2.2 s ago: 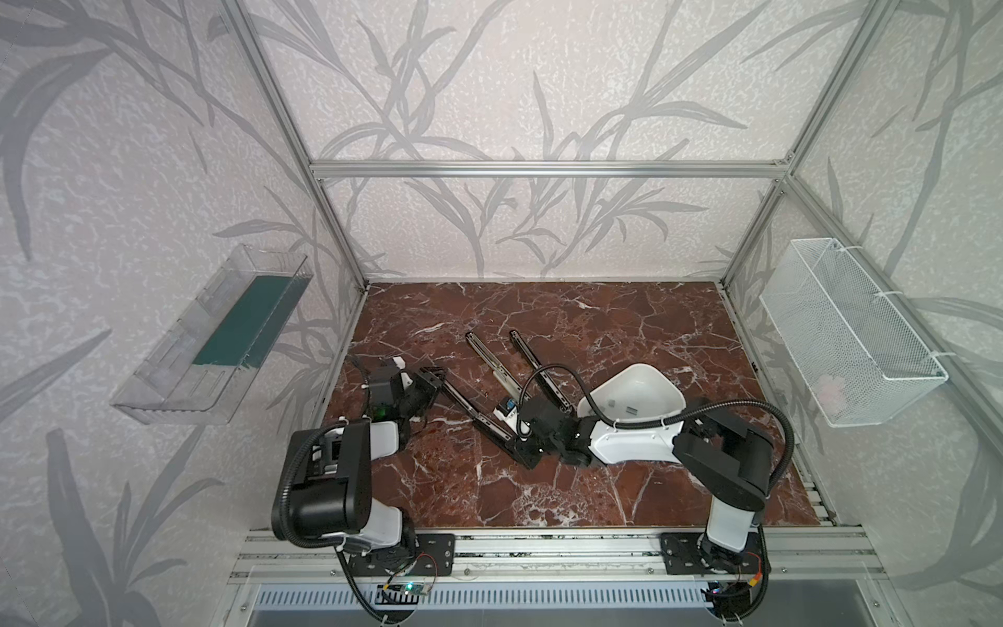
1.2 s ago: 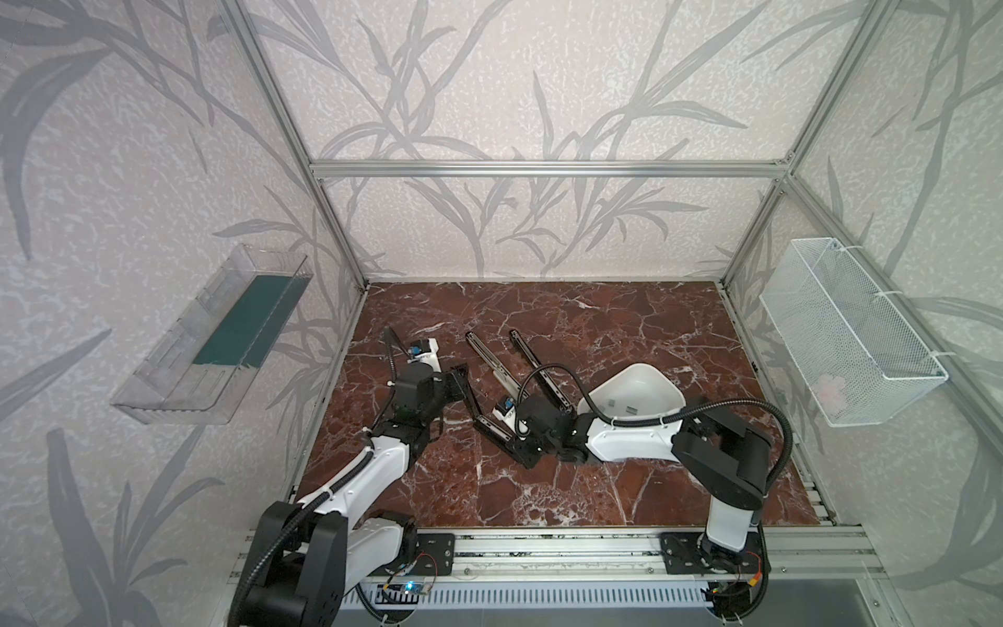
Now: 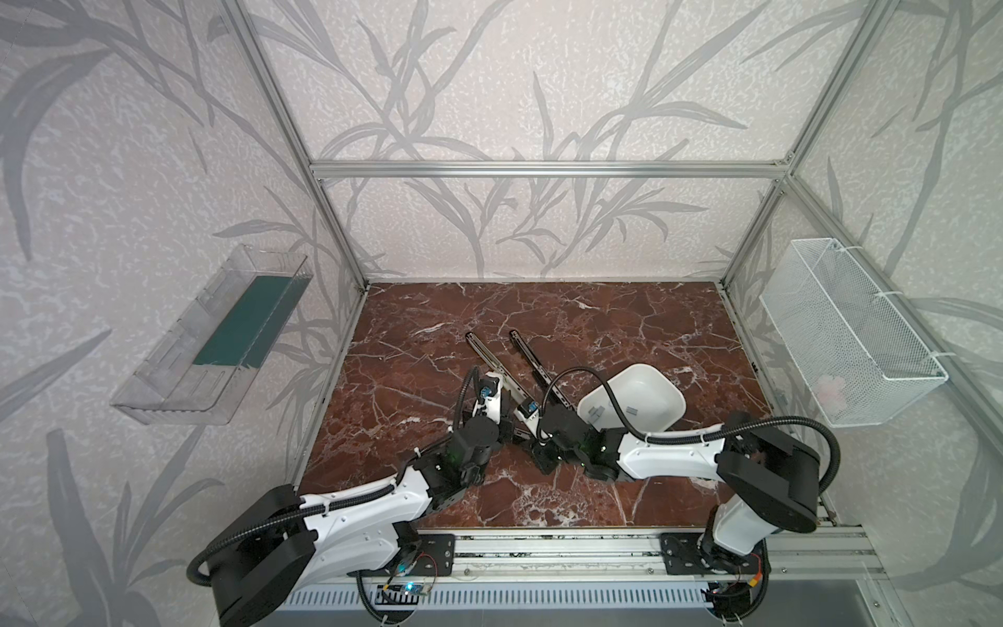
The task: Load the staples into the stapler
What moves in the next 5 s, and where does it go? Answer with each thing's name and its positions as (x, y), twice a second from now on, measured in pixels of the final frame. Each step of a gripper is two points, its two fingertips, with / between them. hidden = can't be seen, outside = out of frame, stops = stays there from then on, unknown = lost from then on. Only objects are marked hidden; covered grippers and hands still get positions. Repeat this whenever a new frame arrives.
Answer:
black stapler: (516, 437) (525, 437) (530, 440) stops
robot's left gripper: (500, 390)/(511, 393) (504, 391)/(514, 394) (508, 391)/(518, 394) (512, 394)/(522, 398) (529, 404)/(545, 414) (532, 408)/(553, 422) (525, 413)/(555, 435) (524, 415)/(555, 443) (522, 419)/(547, 446) (494, 414)/(527, 424) (477, 426)/(510, 425)
robot's right gripper: (520, 447)/(528, 438) (535, 436)/(539, 433) (560, 439)/(568, 437) (557, 443)/(562, 442) (554, 441)/(558, 440) (553, 440)/(557, 440) (554, 439)/(557, 438) (564, 436)/(568, 435) (572, 437)/(583, 436) (558, 438)/(574, 443) (549, 434)/(564, 441)

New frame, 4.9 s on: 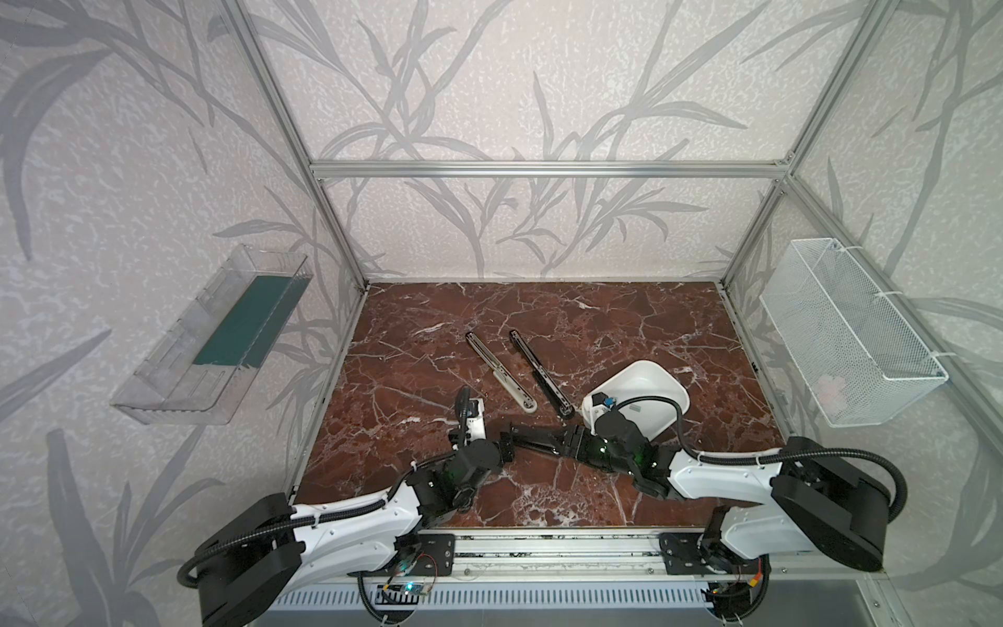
black stapler: (538, 440) (538, 439) (538, 439) (533, 439) (525, 437) (505, 434) (454, 412) (445, 405) stops
beige stapler: (501, 371) (501, 371) (501, 371) (501, 371) (501, 371) (501, 371) (501, 371) (501, 371) (501, 371) (500, 380) (515, 423)
robot's left gripper: (478, 423)/(511, 423) (485, 424)/(517, 424) (490, 423)/(522, 423) (478, 414)/(511, 413) (442, 416)/(475, 408) (422, 418)/(456, 406) (400, 423)/(436, 404) (397, 405)/(428, 382) (407, 398)/(438, 378) (410, 399)/(440, 380) (420, 391)/(448, 374)
robot's right gripper: (550, 435)/(565, 442) (544, 436)/(559, 444) (541, 435)/(552, 441) (542, 438)/(561, 441) (528, 446)/(549, 432) (503, 447)/(511, 441) (441, 410)/(452, 403) (464, 413)/(482, 399) (501, 389)/(514, 376) (514, 398)/(519, 392) (541, 447)/(544, 442)

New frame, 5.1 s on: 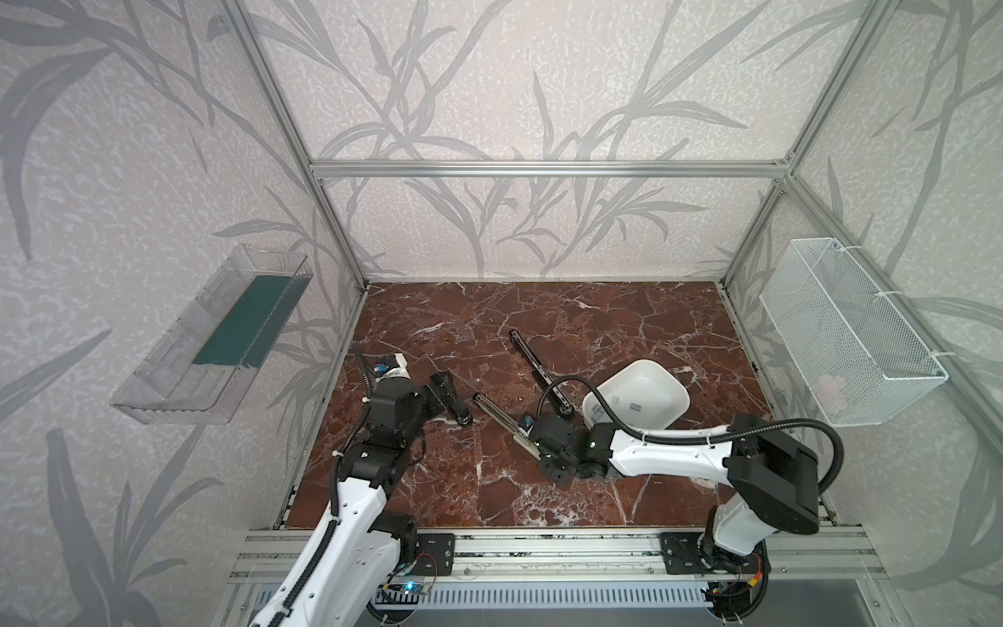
white tray of staples: (636, 398) (634, 406) (630, 412) (626, 416) (623, 421) (616, 423) stops
robot's left gripper: (422, 390)/(449, 374) (439, 381)/(468, 371) (467, 359)/(498, 357) (458, 355)/(492, 354) (457, 355)/(490, 353) (454, 354)/(488, 353) (451, 356)/(485, 355) stops
robot's right gripper: (545, 456)/(549, 452) (561, 422)/(574, 412) (629, 421)/(642, 418) (614, 438)/(620, 436) (574, 426)/(579, 426) (574, 401)/(583, 398) (594, 417)/(611, 417) (594, 405)/(611, 409) (590, 404)/(604, 409) stops

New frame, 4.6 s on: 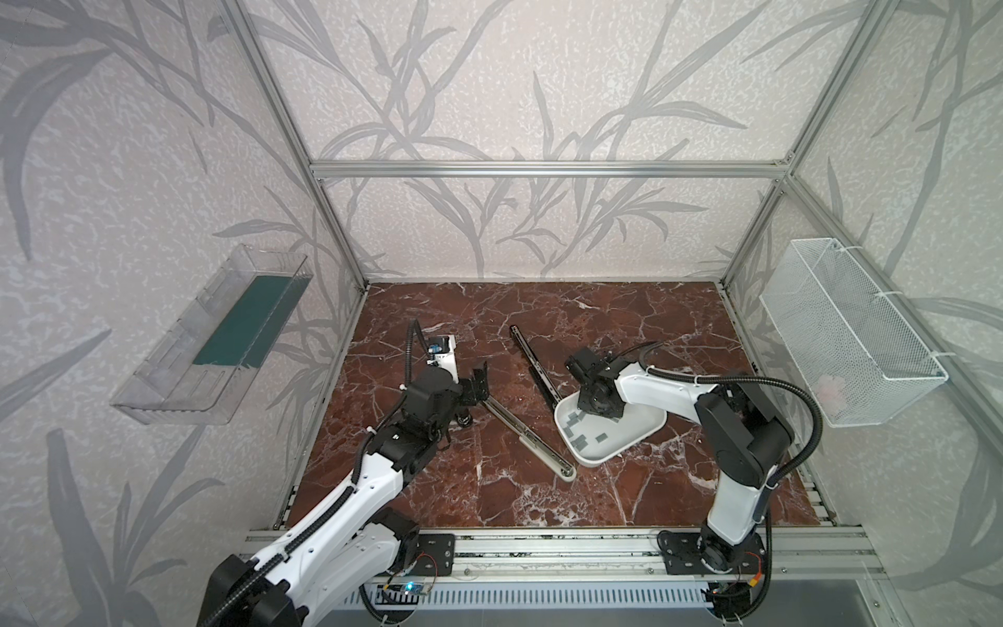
robot's left gripper: (449, 363)/(484, 362) (449, 363)/(485, 362) (449, 363)/(484, 363) (443, 369)/(477, 365) (461, 381)/(488, 370) (490, 391)/(515, 381) stops
robot's right gripper: (593, 405)/(602, 407) (593, 405)/(597, 406) (589, 404)/(594, 404) (575, 408)/(579, 405) (554, 448)/(557, 444) (552, 454)/(555, 450) stops

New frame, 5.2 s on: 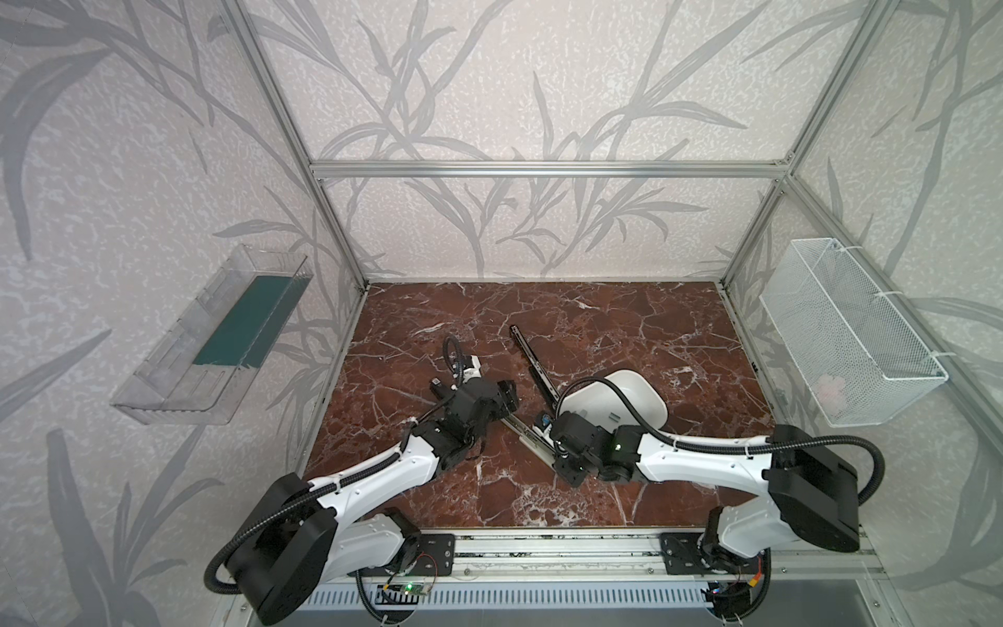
beige stapler: (531, 439) (531, 439) (531, 439) (531, 439) (531, 439) (531, 439) (536, 446) (541, 456) (538, 458) (533, 459) (527, 458)
robot's left gripper: (489, 393)/(514, 383) (489, 393)/(514, 383) (489, 393)/(514, 383) (493, 412)/(520, 404) (485, 416)/(513, 405) (476, 416)/(500, 402) (482, 425)/(506, 412) (488, 418)/(510, 405) (497, 407)/(518, 394) (503, 425)/(524, 409) (502, 423)/(525, 409)
robot's right gripper: (556, 460)/(559, 456) (560, 465)/(564, 459) (559, 467)/(567, 458) (557, 476)/(571, 460) (557, 474)/(567, 462) (558, 468)/(562, 464) (564, 486)/(568, 481) (570, 490)/(574, 485) (563, 490)/(567, 485) (549, 487)/(553, 483) (544, 488)/(548, 484)

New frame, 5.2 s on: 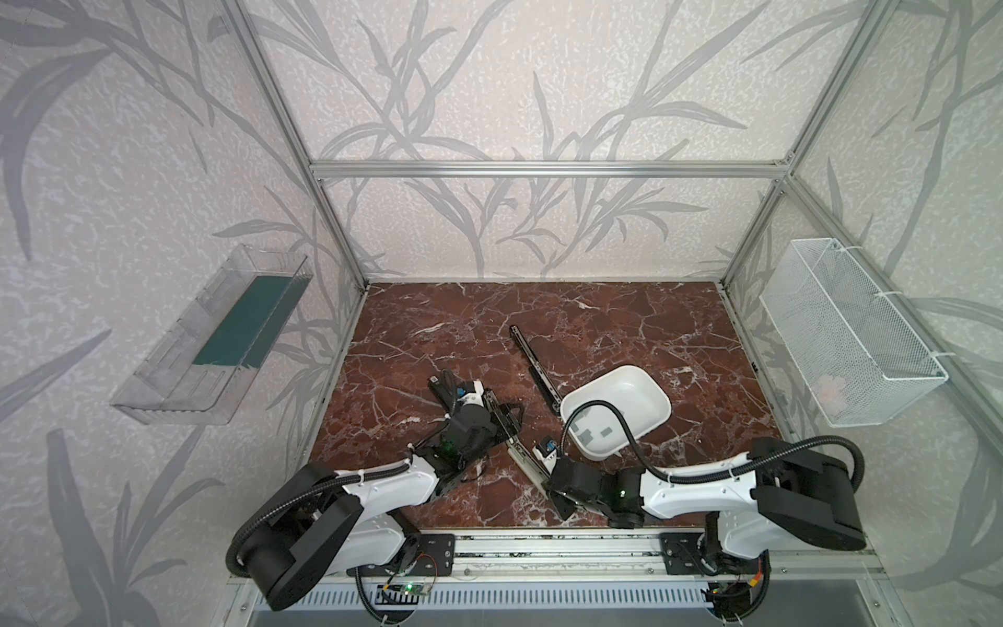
beige stapler: (525, 458) (528, 462) (531, 466) (531, 467) (531, 468) (526, 463) (513, 449) stops
robot's left gripper: (504, 418)/(524, 408) (513, 417)/(531, 415) (510, 410)/(531, 411) (517, 414)/(539, 419) (515, 411)/(537, 417) (513, 411)/(535, 417) (509, 412)/(531, 418) (478, 411)/(506, 412) (468, 444)/(484, 429) (488, 449)/(502, 433) (498, 447)/(517, 432)
robot's right gripper: (542, 488)/(546, 483) (542, 488)/(546, 484) (542, 488)/(546, 484) (540, 495)/(554, 482) (558, 490)/(571, 486) (536, 493)/(546, 493) (529, 495)/(534, 495) (518, 459)/(530, 456) (517, 457)/(527, 454) (513, 458)/(521, 455) (527, 453)/(536, 450)

